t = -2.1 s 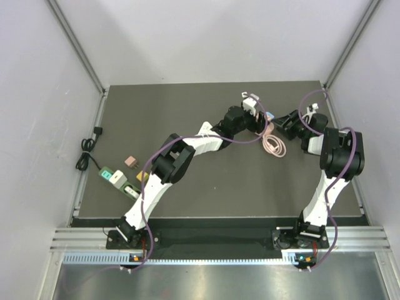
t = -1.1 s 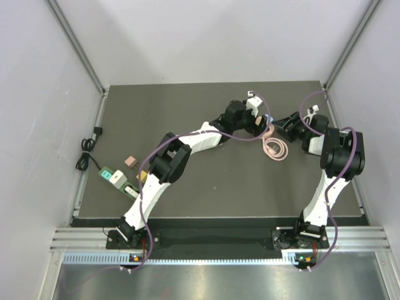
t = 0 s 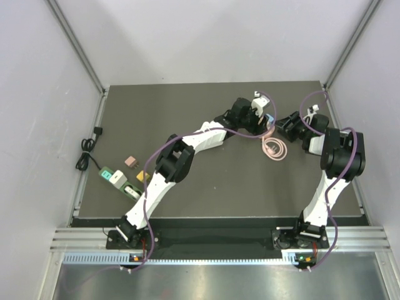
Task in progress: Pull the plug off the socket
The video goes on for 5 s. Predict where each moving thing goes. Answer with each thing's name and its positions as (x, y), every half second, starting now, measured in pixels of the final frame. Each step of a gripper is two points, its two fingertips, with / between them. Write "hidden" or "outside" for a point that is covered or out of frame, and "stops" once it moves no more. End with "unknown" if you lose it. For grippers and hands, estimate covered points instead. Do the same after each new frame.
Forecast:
pink round socket: (264, 128) (261, 124) (261, 125) (265, 127) (266, 127) (267, 126) (265, 125) (268, 125) (273, 122) stops
pink cube adapter: (261, 121) (256, 117) (256, 117) (259, 119) (260, 119) (261, 119) (257, 119) (257, 117) (242, 107) (236, 115) (228, 120)
blue plug: (268, 119) (265, 115) (265, 114) (268, 117) (268, 115) (267, 114) (265, 114) (269, 114) (274, 112) stops
robot's left gripper: (257, 122)/(266, 130) (255, 118)/(264, 125) (253, 116)/(262, 123) (257, 119)/(266, 125) (258, 118)/(266, 123) (257, 118)/(266, 123) (253, 118)/(261, 120) (255, 117)/(265, 122) (236, 104)/(246, 106) (229, 112)/(240, 115) (224, 110)/(240, 113)
robot's right gripper: (273, 123)/(278, 130) (273, 124)/(278, 131) (272, 123)/(275, 130) (270, 124)/(272, 130) (272, 125)/(273, 127) (275, 121)/(277, 124) (273, 121)/(276, 124) (275, 122)/(277, 125) (281, 120)/(283, 123) stops

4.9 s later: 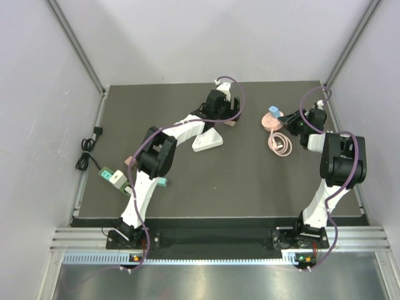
pink round socket: (273, 122) (273, 122) (273, 122) (272, 122) (270, 122) (269, 122) (266, 121) (264, 124) (261, 124) (263, 124) (269, 123)
pink cube adapter: (229, 120) (221, 124) hidden (221, 124) (221, 124) (221, 124) (221, 124) (221, 124) (221, 124) (221, 124) hidden
blue plug: (274, 112) (274, 112) (274, 112) (273, 111) (271, 112) (270, 112) (266, 111) (265, 114) (259, 114) (264, 114) (249, 109)
robot's left gripper: (224, 111)/(240, 113) (238, 102)/(254, 107) (256, 107)/(270, 113) (260, 107)/(274, 113) (265, 108)/(275, 113) (267, 110)/(273, 113) (260, 109)/(266, 110) (263, 112)/(271, 115) (255, 111)/(261, 112) (262, 111)/(270, 115) (243, 106)/(252, 108)
robot's right gripper: (281, 120)/(283, 123) (280, 120)/(282, 123) (280, 120)/(282, 123) (279, 120)/(281, 122) (276, 120)/(278, 123) (275, 120)/(278, 123) (273, 118)/(275, 121) (273, 122)/(275, 125) (270, 121)/(272, 124) (272, 121)/(275, 124) (279, 123)/(281, 125)

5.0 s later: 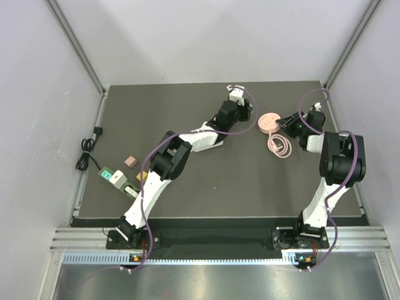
blue plug: (249, 109) hidden (239, 118) (239, 118) hidden (239, 118) stops
robot's left gripper: (243, 106)/(252, 108) (232, 111)/(241, 113) (228, 100)/(247, 105) (162, 114)/(184, 108) (134, 156)/(156, 146) (123, 167)/(146, 156) (101, 181)/(120, 164) (97, 183)/(113, 164) (97, 182)/(111, 163) (102, 185)/(113, 164) (98, 189)/(107, 169)
robot's right gripper: (279, 123)/(281, 126) (281, 123)/(283, 126) (281, 119)/(284, 122) (278, 117)/(293, 128) (231, 120)/(251, 121) (181, 175)/(198, 162) (165, 184)/(178, 169) (143, 208)/(154, 190) (141, 207)/(150, 193) (143, 202)/(148, 194) (148, 197)/(151, 190)

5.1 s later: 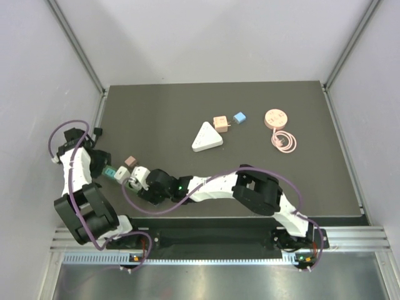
robot's left gripper: (100, 187)/(109, 167) (104, 184)/(113, 164) (106, 183)/(115, 164) (109, 180)/(114, 170) stops
robot's right gripper: (149, 197)/(154, 186) (152, 193)/(163, 173) (148, 193)/(158, 172) (142, 192)/(152, 175) (137, 192)/(144, 180) (137, 185)/(140, 180) stops

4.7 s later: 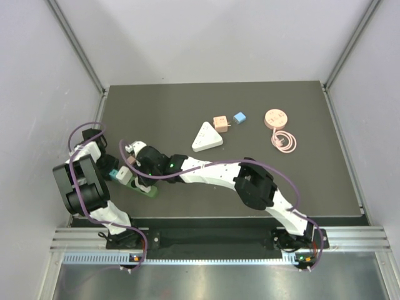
white flat square adapter: (143, 186) hidden (141, 160) (159, 155) (241, 123) (257, 135) (266, 143) stops
robot's right gripper: (140, 180)/(142, 179) (137, 186)/(139, 184) (140, 173)/(142, 171) (143, 158)/(146, 157) (245, 119)/(247, 119) (267, 132)/(269, 133) (264, 135)/(279, 140) (207, 135)/(227, 129) (138, 185)/(150, 166) (125, 185)/(135, 166) (118, 190)/(127, 171)

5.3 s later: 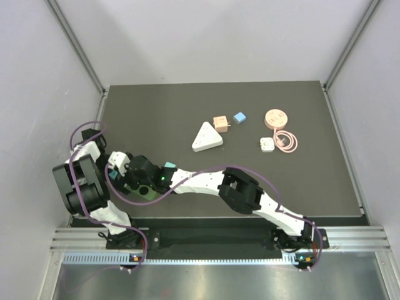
white charger plug: hidden hidden hidden hidden hidden (170, 145) (240, 147) (278, 167) (279, 167) (278, 166) hidden
robot's right gripper: (115, 188)/(124, 170) (119, 182)/(125, 171) (122, 178)/(129, 170) (122, 182)/(129, 172) (126, 178)/(133, 168) (162, 141)/(172, 137) (244, 147)/(255, 148) (276, 161)/(287, 165) (270, 158)/(290, 165) (230, 139)/(251, 135) (176, 159)/(193, 147)

